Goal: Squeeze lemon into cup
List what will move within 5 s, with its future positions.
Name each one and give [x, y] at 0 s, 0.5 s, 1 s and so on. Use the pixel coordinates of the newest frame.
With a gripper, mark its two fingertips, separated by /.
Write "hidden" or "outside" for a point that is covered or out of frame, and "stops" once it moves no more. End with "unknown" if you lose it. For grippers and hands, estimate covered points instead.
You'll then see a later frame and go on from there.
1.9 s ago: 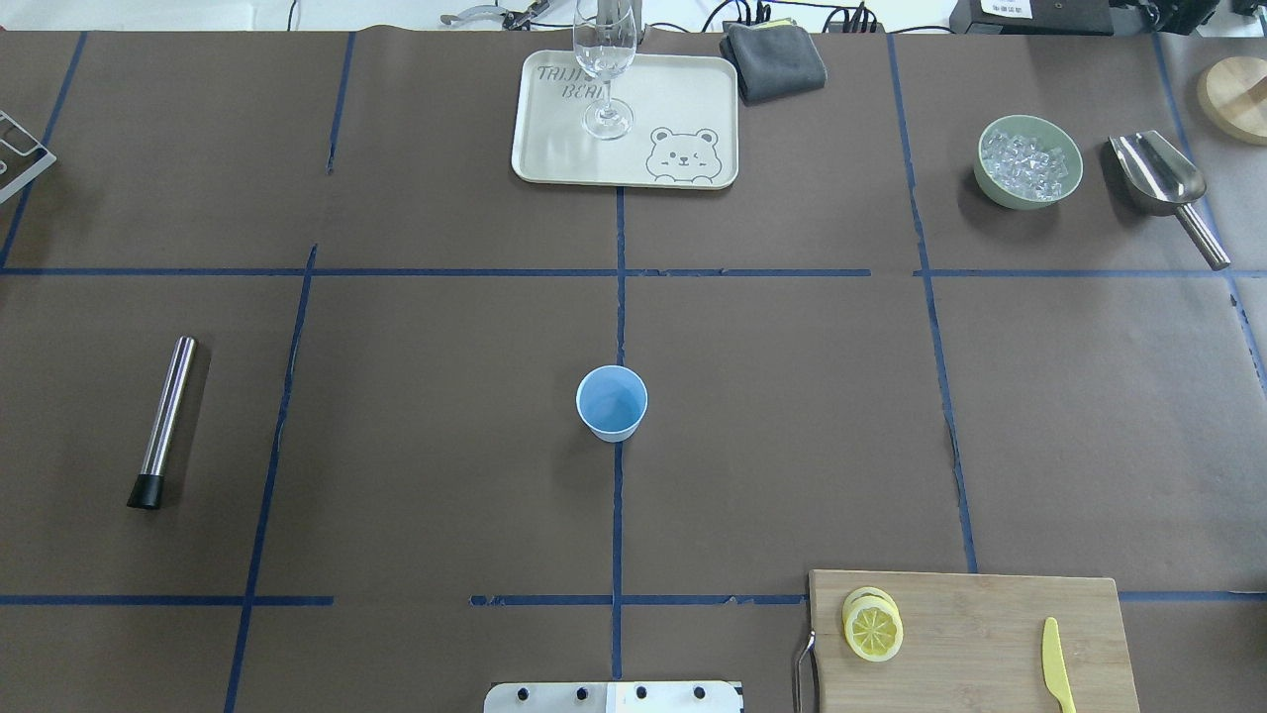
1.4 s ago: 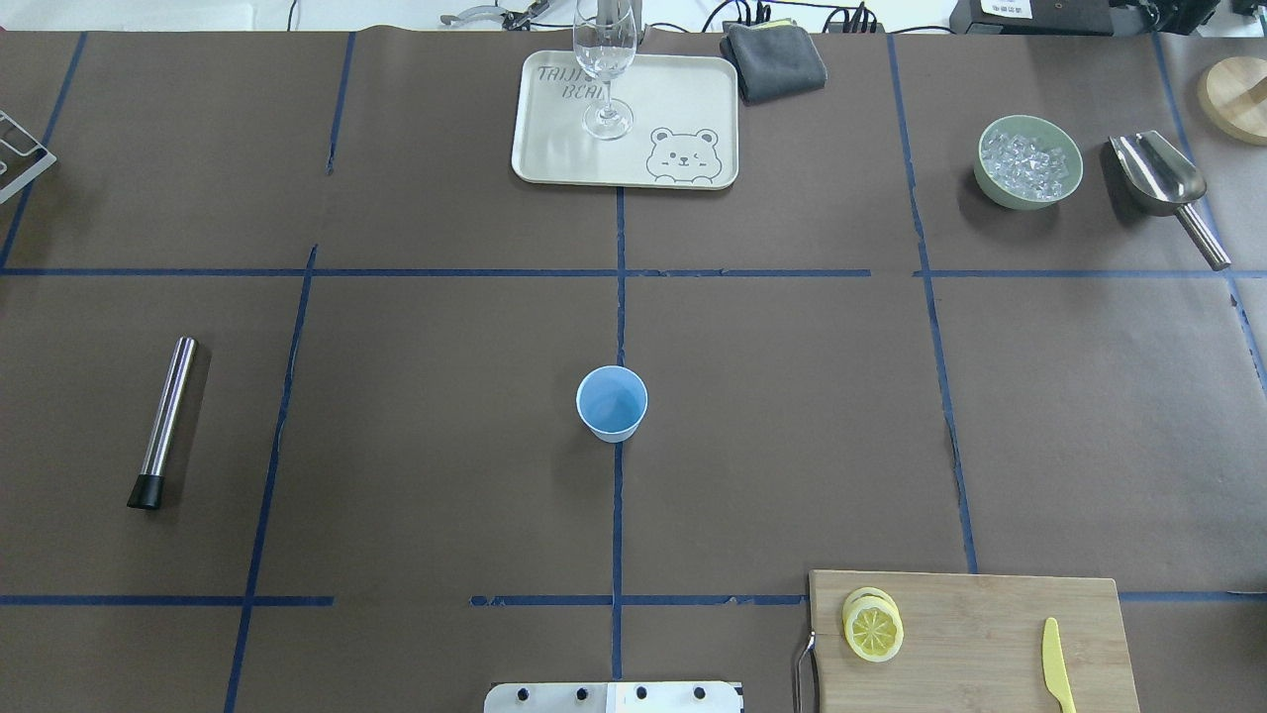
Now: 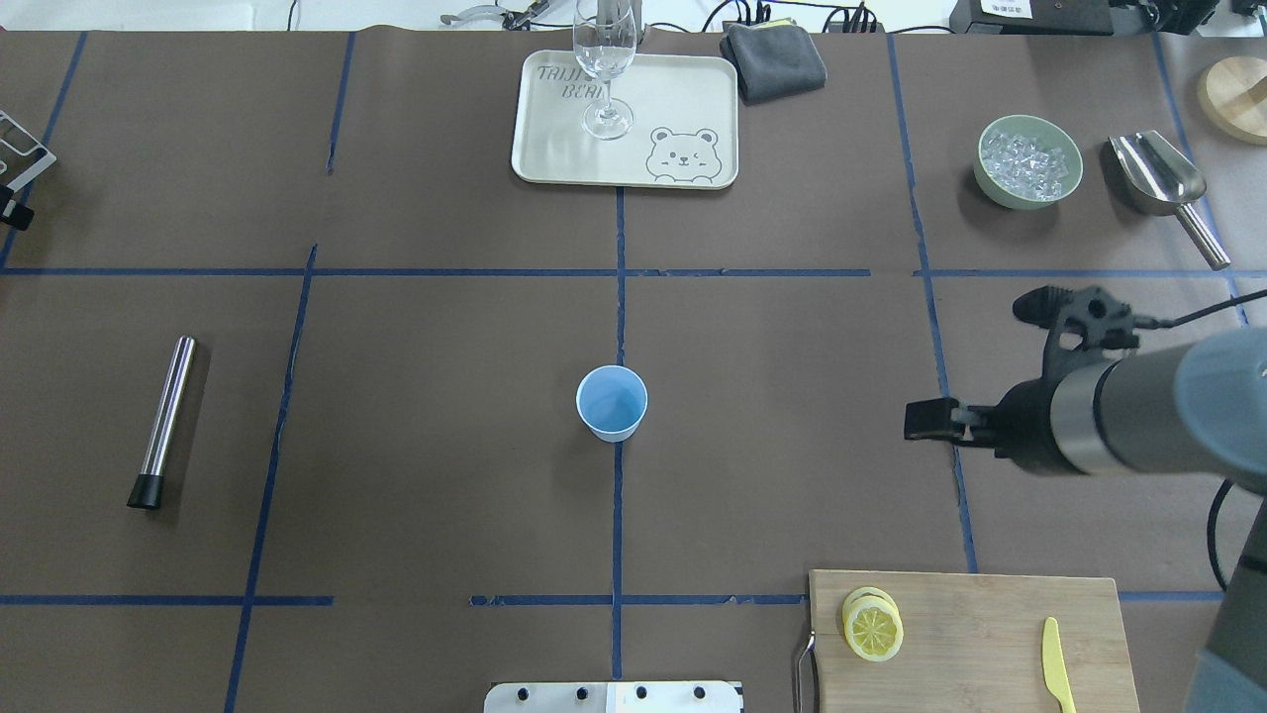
robot's right gripper: [904, 441]/[987, 456] [861, 572]/[944, 575] [845, 619]/[927, 621] [836, 623]/[917, 625] [837, 624]/[917, 626] [831, 626]/[912, 628] [833, 625]/[912, 626] [838, 624]/[904, 626] [841, 623]/[900, 625] [843, 623]/[896, 624] [845, 610]/[897, 612]

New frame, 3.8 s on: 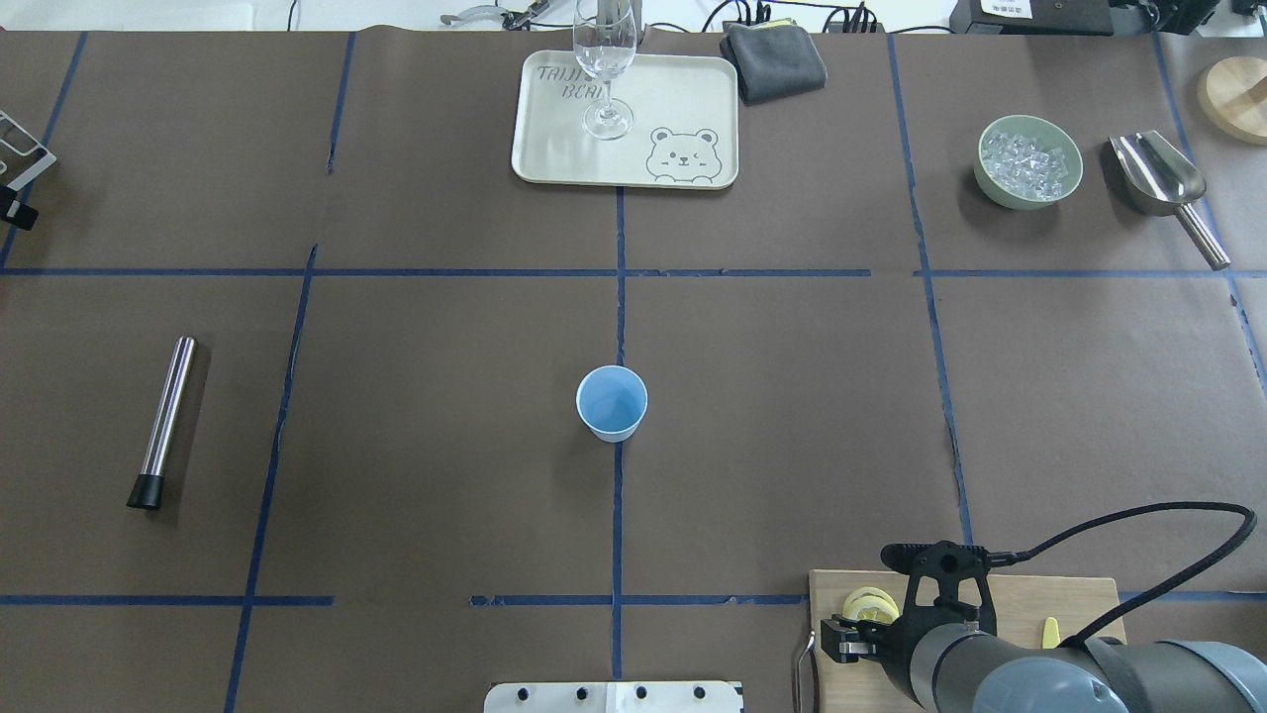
lemon slice: [875, 632] [874, 625] [874, 619] [873, 612] [873, 601] [835, 559] [711, 485] hidden hidden [603, 386] [605, 385]
lemon slice: [871, 624] [871, 617] [871, 611] [871, 604] [871, 596] [844, 569] [752, 541] hidden hidden [752, 541] hidden
robot's right gripper: [839, 624]/[903, 626] [842, 623]/[898, 624] [844, 619]/[896, 621] [845, 602]/[898, 605] [846, 585]/[899, 590] [795, 534]/[851, 544] [672, 459]/[728, 470] [590, 396]/[642, 407] [574, 385]/[623, 396] [584, 378]/[633, 388] [587, 379]/[637, 389]

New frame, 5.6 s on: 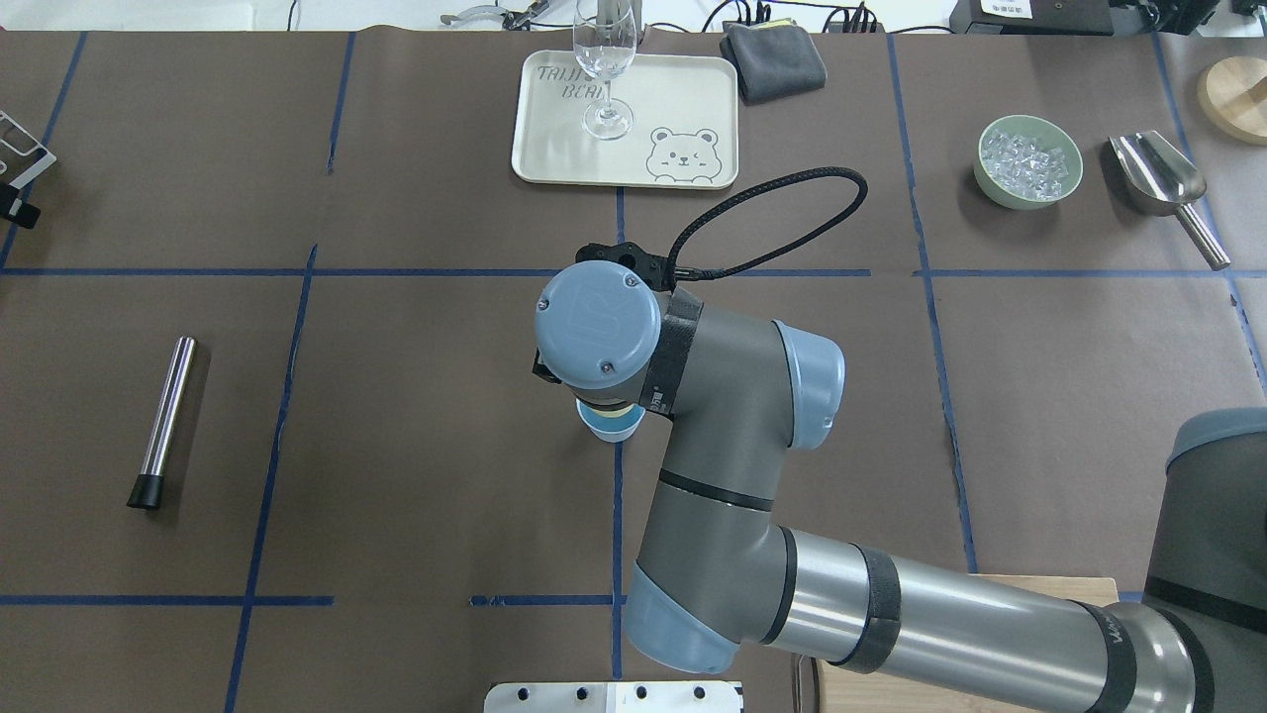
steel muddler with black tip: [164, 422] [164, 422] [164, 422] [164, 422] [164, 422] [164, 422] [164, 422] [164, 422] [163, 422] [161, 402] [161, 349]
robot's left gripper: outside/[32, 222] outside/[33, 222] [23, 234]/[97, 247] [81, 294]/[156, 298] [115, 353]/[190, 355] [127, 381]/[201, 384] [126, 387]/[200, 390] [126, 391]/[199, 394] [139, 396]/[194, 398] [161, 398]/[182, 399] [156, 373]/[178, 375]
robot's right gripper: [587, 387]/[643, 398] [581, 392]/[646, 404] [620, 354]/[702, 367] [779, 274]/[864, 274] [924, 218]/[1009, 207] [1070, 187]/[1152, 173] [1124, 187]/[1205, 174] [1134, 185]/[1215, 173] [1136, 183]/[1217, 172] [1138, 181]/[1219, 170] [1152, 184]/[1232, 175]

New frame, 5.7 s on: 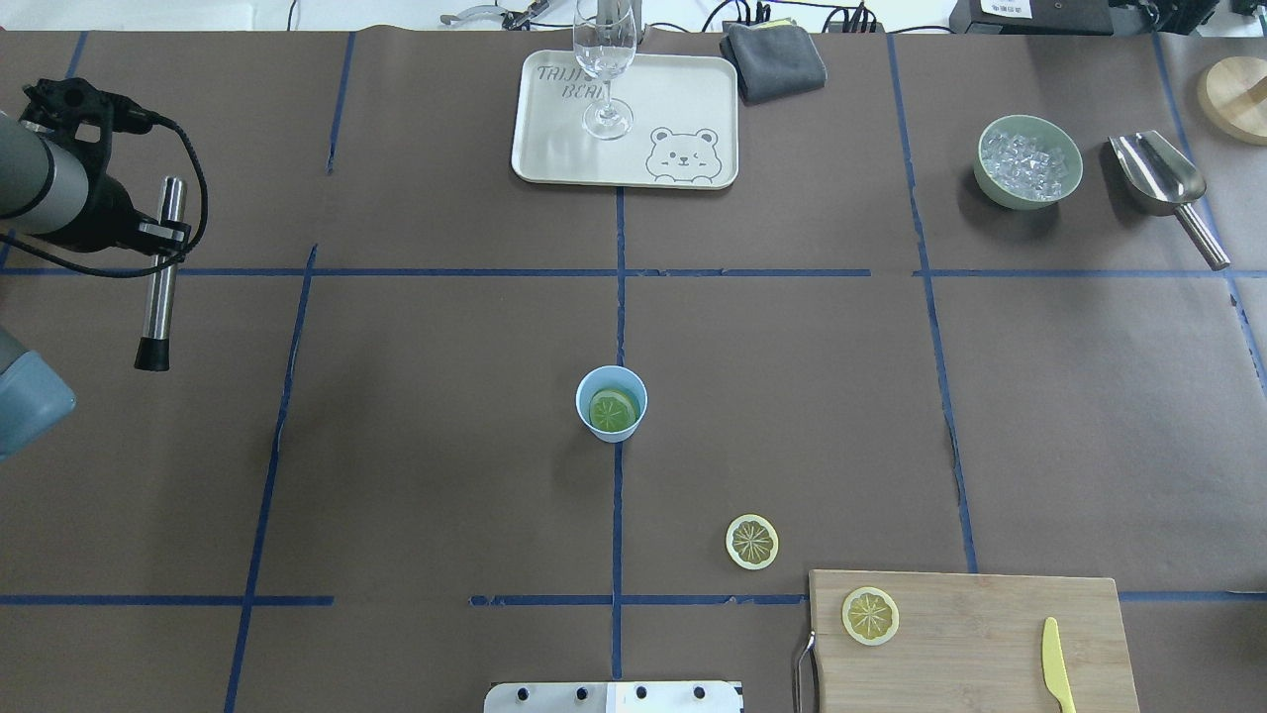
steel muddler with black tip: [162, 273] [198, 173] [247, 98] [324, 77] [399, 115] [473, 156] [532, 217] [583, 284] [601, 310] [600, 324] [600, 336]
robot's left gripper: [158, 249]/[183, 254] [184, 144]/[211, 151] [240, 72]/[267, 81] [305, 35]/[332, 43] [401, 68]/[428, 73] [478, 144]/[506, 148] [537, 226]/[566, 230] [572, 259]/[600, 265] [591, 288]/[617, 294] [587, 304]/[614, 310] [585, 320]/[611, 326]

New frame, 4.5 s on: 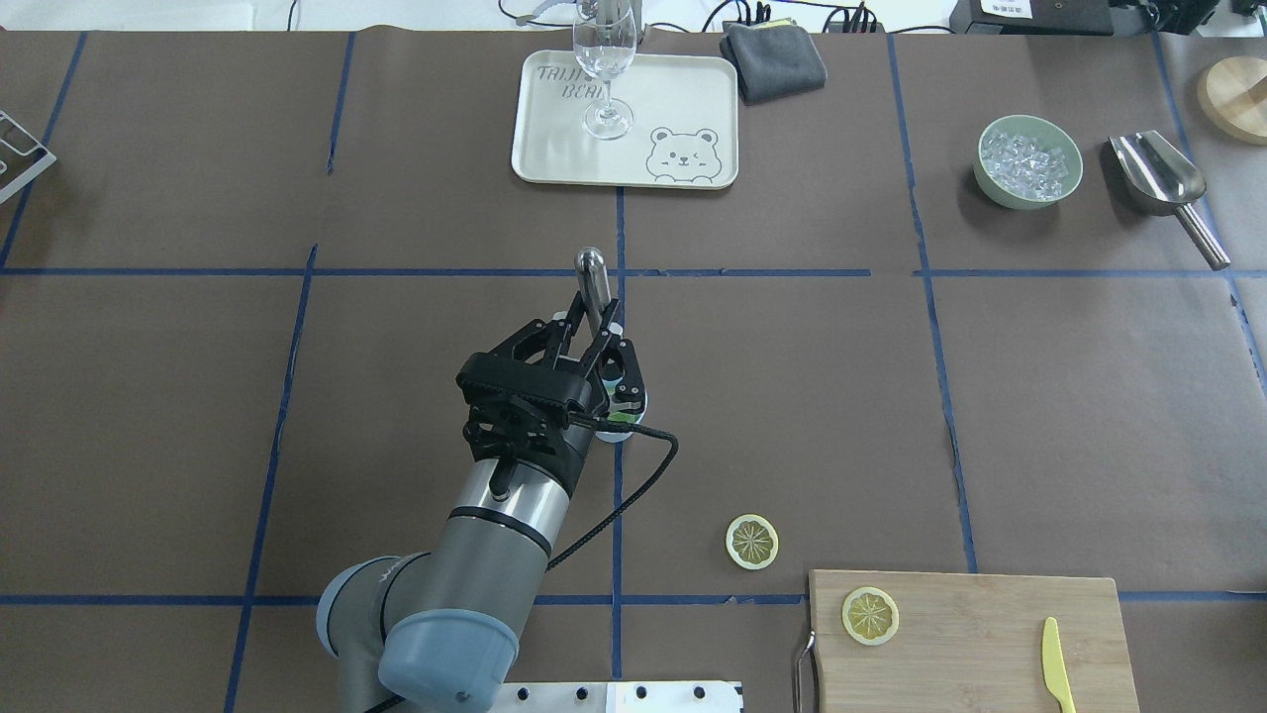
steel muddler with black tip: [600, 323] [600, 335] [600, 348] [605, 362] [606, 369] [605, 373] [610, 368] [623, 353] [616, 316] [552, 249] [453, 231]
robot's left gripper: [588, 302]/[614, 308] [585, 320]/[611, 325] [588, 330]/[614, 336] [595, 346]/[621, 353] [596, 355]/[621, 362] [595, 360]/[620, 366] [603, 355]/[628, 362] [617, 335]/[644, 345] [605, 285]/[635, 298] [533, 209]/[561, 227] [426, 218]/[449, 240]

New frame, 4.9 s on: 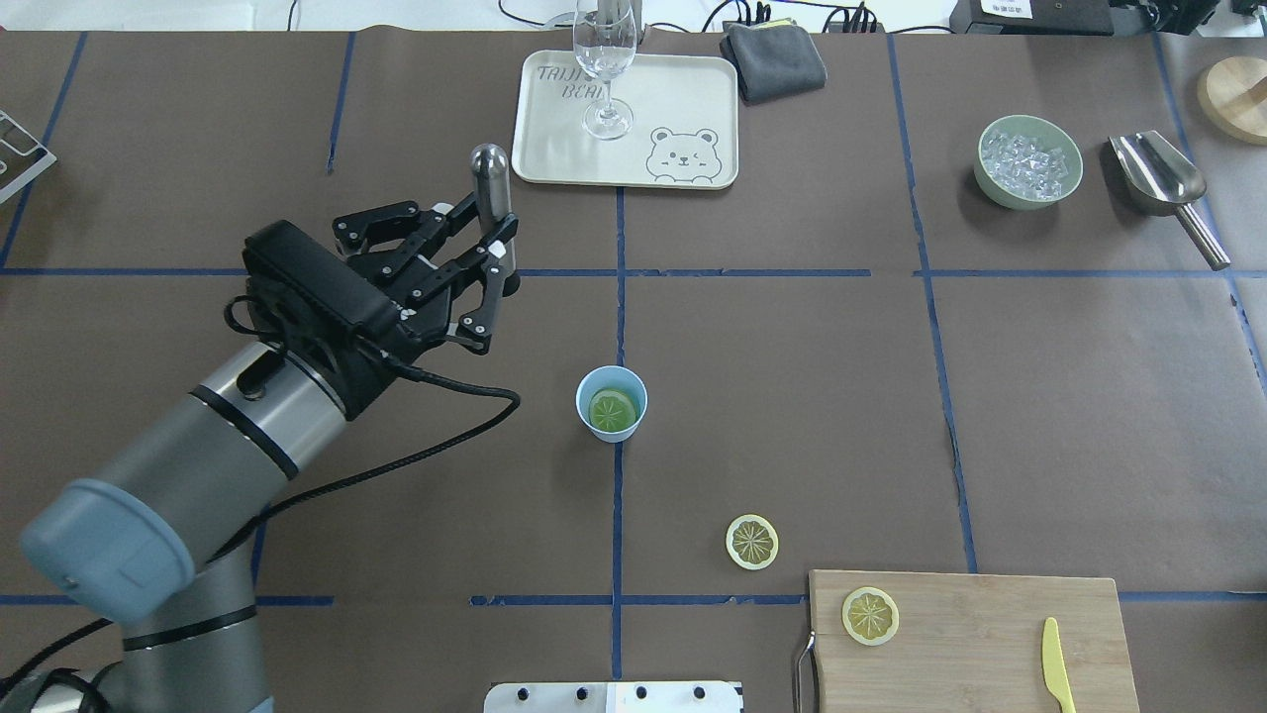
steel muddler with black tip: [497, 222] [325, 259] [176, 266] [94, 268] [58, 295] [54, 313] [79, 340] [128, 370] [172, 402] [188, 403] [200, 404]
robot's left gripper: [454, 209]/[478, 230] [336, 254]/[357, 277] [146, 233]/[162, 256] [86, 248]/[104, 267] [61, 269]/[81, 285] [63, 280]/[85, 293] [79, 316]/[103, 321] [129, 341]/[153, 342] [174, 380]/[197, 382] [192, 384]/[213, 386] [198, 380]/[220, 382]

